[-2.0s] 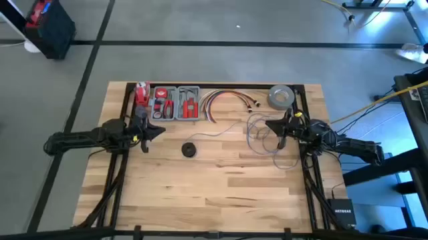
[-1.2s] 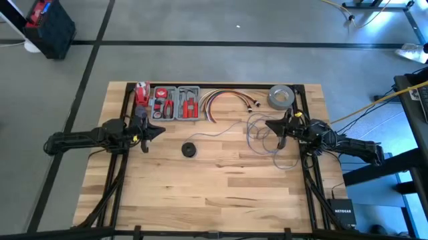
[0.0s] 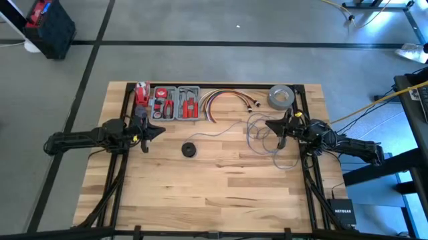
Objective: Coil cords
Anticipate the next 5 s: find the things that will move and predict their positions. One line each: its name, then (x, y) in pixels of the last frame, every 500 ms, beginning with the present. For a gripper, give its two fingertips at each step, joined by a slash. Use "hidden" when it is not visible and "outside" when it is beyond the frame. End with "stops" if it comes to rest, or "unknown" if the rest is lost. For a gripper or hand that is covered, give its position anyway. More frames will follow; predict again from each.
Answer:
robot's right gripper: (265, 124)/(265, 122) (265, 124)/(265, 122) (265, 124)/(265, 122) (265, 124)/(265, 122) (267, 120)/(267, 119) (280, 102)/(281, 100) (283, 100)/(284, 98) (272, 106)/(273, 104) (248, 109)/(249, 108) (234, 114)/(235, 112) (223, 119)/(226, 110)

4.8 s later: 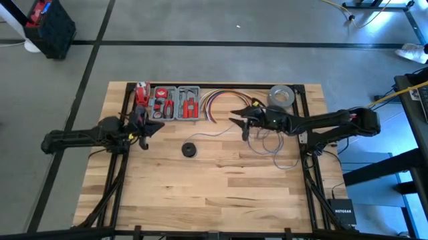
robot's left gripper: (165, 124)/(165, 125) (178, 127)/(178, 127) (184, 151)/(184, 151) (188, 156)/(188, 156) (184, 150)/(184, 157) (185, 151)/(184, 157) (187, 150)/(186, 155) (192, 149)/(191, 154) (193, 148)/(193, 148) (196, 149)/(196, 149) (196, 149)/(196, 149)
robot's right gripper: (228, 118)/(230, 112) (220, 119)/(223, 111) (220, 144)/(220, 134) (219, 159)/(218, 149) (219, 159)/(218, 149) (220, 158)/(220, 149) (221, 158)/(220, 149) (221, 158)/(220, 148) stops

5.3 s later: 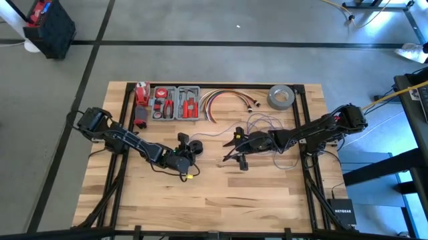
black cord spool: (195, 147) (197, 151) (199, 151) (206, 150) (215, 146) (216, 146) (217, 141) (220, 132) (223, 129) (224, 130) (225, 123)
robot's left gripper: (196, 149)/(196, 149) (197, 150)/(197, 150) (196, 148)/(196, 148) (205, 150)/(205, 150) (215, 142)/(215, 142) (215, 143)/(215, 143) (214, 136)/(214, 136) (220, 126)/(220, 126) (220, 125)/(220, 125) (221, 126)/(221, 126) (223, 129)/(223, 129)
robot's right gripper: (224, 156)/(223, 146) (224, 155)/(224, 146) (225, 155)/(224, 145) (222, 149)/(222, 138) (219, 142)/(220, 131) (220, 146)/(220, 135) (234, 142)/(236, 131) (225, 149)/(227, 139) (218, 148)/(220, 140) (220, 140)/(220, 140) (222, 132)/(222, 132)

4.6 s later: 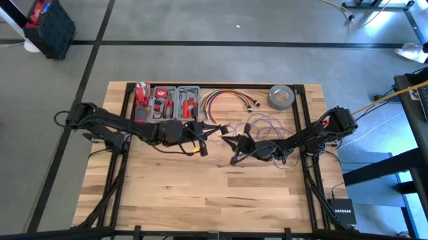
black cord spool: (224, 130) (225, 121) (226, 113) (224, 114) (219, 131) (218, 129) (222, 129) (227, 127) (227, 128) (224, 130) (221, 132)
robot's left gripper: (221, 127)/(221, 127) (223, 126)/(223, 126) (222, 111)/(222, 111) (222, 111)/(222, 111) (215, 129)/(215, 129) (215, 129)/(215, 129) (221, 127)/(221, 127) (225, 124)/(225, 124) (226, 124)/(226, 124) (217, 128)/(217, 128) (217, 128)/(217, 128)
robot's right gripper: (222, 136)/(222, 136) (219, 134)/(219, 133) (213, 144)/(213, 144) (217, 144)/(217, 144) (223, 139)/(223, 138) (223, 136)/(223, 136) (217, 143)/(217, 143) (215, 140)/(215, 140) (216, 137)/(217, 137) (223, 134)/(223, 134) (222, 139)/(223, 138)

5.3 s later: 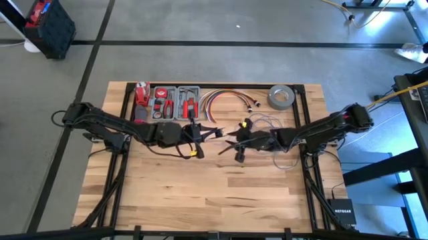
black cord spool: (219, 133) (219, 132) (219, 131) (219, 131) (219, 130) (216, 131) (215, 127) (219, 121) (224, 121) (223, 124) (218, 126)
robot's left gripper: (217, 129)/(217, 129) (218, 128)/(218, 128) (218, 127)/(218, 127) (218, 127)/(218, 127) (218, 127)/(218, 127) (215, 130)/(215, 130) (214, 123)/(214, 123) (218, 117)/(218, 117) (222, 119)/(222, 119) (221, 122)/(221, 122) (213, 124)/(213, 124)
robot's right gripper: (226, 141)/(228, 134) (233, 140)/(236, 132) (218, 149)/(219, 141) (206, 143)/(208, 135) (206, 134)/(207, 133) (224, 126)/(224, 126) (236, 118)/(236, 118) (228, 129)/(228, 129) (215, 132)/(215, 132) (218, 130)/(218, 130) (224, 125)/(224, 125)

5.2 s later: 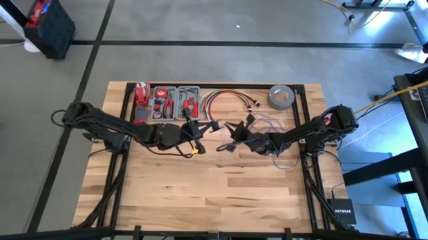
robot's right gripper: (225, 124)/(227, 122) (223, 137)/(226, 128) (215, 135)/(218, 128) (218, 126)/(219, 126) (232, 116)/(232, 116) (223, 129)/(223, 128) (212, 130)/(212, 130) (215, 129)/(216, 128) (216, 130)/(218, 127) (221, 132)/(223, 127) (220, 138)/(223, 131)

